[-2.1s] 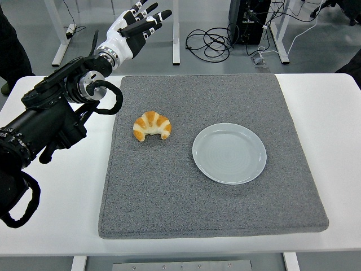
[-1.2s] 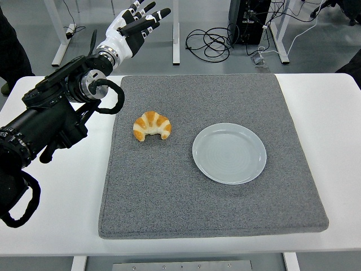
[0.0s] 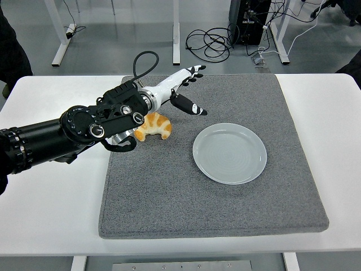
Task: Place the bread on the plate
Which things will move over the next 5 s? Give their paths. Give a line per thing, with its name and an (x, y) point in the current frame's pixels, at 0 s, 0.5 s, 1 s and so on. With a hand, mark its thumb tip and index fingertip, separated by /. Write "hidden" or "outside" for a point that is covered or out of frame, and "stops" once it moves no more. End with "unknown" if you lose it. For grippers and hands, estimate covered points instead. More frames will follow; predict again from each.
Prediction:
croissant bread: (152, 125) (152, 125) (152, 125) (152, 125) (152, 125) (152, 125) (152, 125) (153, 120) (153, 71) (145, 5) (149, 5)
white and black robot hand: (206, 113)/(205, 67) (163, 121)/(173, 74) (153, 133)/(165, 87) (153, 139)/(166, 93) (155, 140)/(166, 96) (156, 139)/(167, 96) (160, 136)/(171, 103) (161, 129)/(169, 111) (160, 80)/(169, 61) (153, 14)/(163, 1) (157, 14)/(167, 0)

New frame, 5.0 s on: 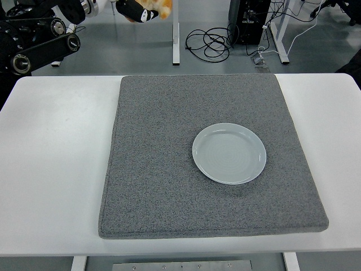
croissant bread: (149, 5) (197, 25) (215, 47) (238, 97) (237, 125) (225, 142) (212, 153) stops
white and black robot hand: (157, 14)/(167, 0) (205, 37)/(219, 17) (223, 59)/(238, 38) (243, 109)/(263, 95) (241, 135)/(261, 124) (228, 152)/(247, 141) (215, 162)/(232, 152) (215, 161)/(236, 145) (216, 161)/(244, 135) (217, 164)/(254, 125) (245, 141)/(282, 91)

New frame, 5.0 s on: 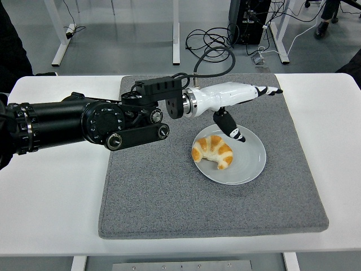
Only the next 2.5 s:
white and black robot hand: (245, 141)/(282, 91) (257, 61)/(258, 15) (186, 8)/(167, 0) (167, 19)/(146, 5) (162, 33)/(144, 20) (162, 32)/(144, 19)

